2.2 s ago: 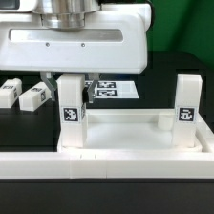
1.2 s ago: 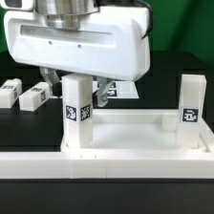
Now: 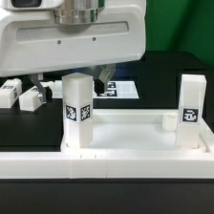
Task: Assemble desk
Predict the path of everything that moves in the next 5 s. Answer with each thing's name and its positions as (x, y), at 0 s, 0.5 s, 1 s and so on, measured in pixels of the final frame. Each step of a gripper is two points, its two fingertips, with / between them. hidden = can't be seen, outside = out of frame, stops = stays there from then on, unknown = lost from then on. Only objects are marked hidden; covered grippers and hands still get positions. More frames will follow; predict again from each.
gripper: (52, 101)/(95, 93) (62, 100)/(84, 94) (65, 99)/(83, 95) (69, 97)/(90, 97) (75, 96)/(93, 99) (71, 94)/(98, 101) (64, 94)/(109, 98) (60, 99)/(107, 95) (61, 102)/(99, 92) (72, 100)/(88, 95) (69, 98)/(89, 96)

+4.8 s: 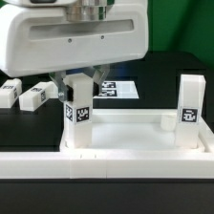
gripper: (71, 99)/(89, 95) (70, 97)/(91, 97) (70, 96)/(90, 98) (62, 95)/(100, 100) (62, 88)/(105, 93) (77, 75)/(119, 79) (92, 79)/(131, 85) (92, 79)/(130, 85) (95, 78)/(132, 85) (100, 77)/(133, 86) (108, 78)/(131, 89)

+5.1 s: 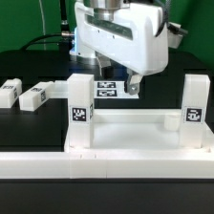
white desk leg: (81, 111) (81, 111) (81, 111) (81, 111) (81, 111) (81, 111) (81, 111) (85, 110) (92, 110) (118, 108) (149, 104)
white desk leg: (194, 111) (194, 111) (194, 111) (194, 111) (194, 111) (193, 110) (193, 109) (187, 103) (178, 94) (171, 87) (160, 80)
white desk top: (135, 135) (135, 135) (135, 135) (135, 135) (135, 135) (134, 134) (134, 134) (129, 131) (121, 127) (121, 123) (128, 121)
gripper: (109, 79)/(130, 91) (117, 80)/(129, 94) (119, 92)/(131, 107) (116, 100)/(128, 117) (114, 105)/(126, 123) (117, 112)/(119, 116) (117, 112)/(118, 115) (107, 110)/(109, 113) (91, 109)/(94, 111) (85, 110)/(89, 111) (87, 113)/(91, 113)

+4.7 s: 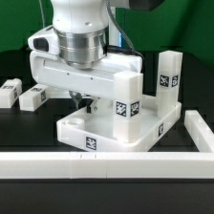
white desk leg: (128, 107) (164, 102) (171, 93) (169, 88) (153, 83) (147, 82) (160, 85) (168, 87) (174, 89) stops
white desk leg: (169, 84) (154, 78) (134, 73) hidden hidden (66, 78) (76, 81) (81, 85) (84, 89) stops
white desk top: (121, 122) (132, 120) (128, 118) (118, 118) (103, 116) (99, 119) (113, 123) (126, 126) (134, 130) stops
gripper: (85, 110)/(89, 111) (89, 117)/(93, 117) (88, 118)/(91, 117) (93, 124)/(95, 123) (89, 125)/(91, 123) (104, 131)/(105, 129) (111, 135)/(111, 133) (138, 141)/(137, 139) (143, 147)/(142, 144) (143, 140)/(142, 128) (120, 102)/(121, 80)

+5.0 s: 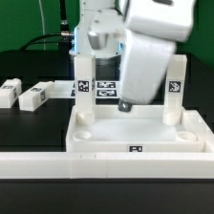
white desk top: (134, 131) (134, 131) (133, 131) (130, 130) stops
gripper: (120, 102)/(121, 80) (100, 82)/(105, 64) (83, 83)/(104, 69) (52, 78)/(85, 69) (43, 77)/(82, 74) outside/(31, 56) outside/(29, 60) outside/(34, 75) (1, 78)/(37, 76) (5, 80)/(38, 80) (7, 79)/(37, 79)

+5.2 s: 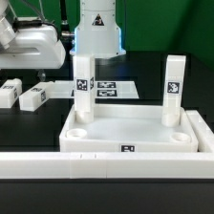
white desk leg: (36, 96) (36, 96) (36, 96) (36, 96) (36, 96) (36, 96) (37, 96) (37, 96) (38, 97) (37, 89) (36, 78)
gripper: (8, 79)/(38, 78) (13, 80)/(43, 79) (12, 78)/(39, 82) (17, 79)/(45, 82) (17, 80)/(46, 82) (20, 85)/(49, 87) (23, 92)/(52, 94) (23, 95)/(50, 97) (29, 96)/(42, 97) (26, 86)/(39, 86) (24, 78)/(38, 78)

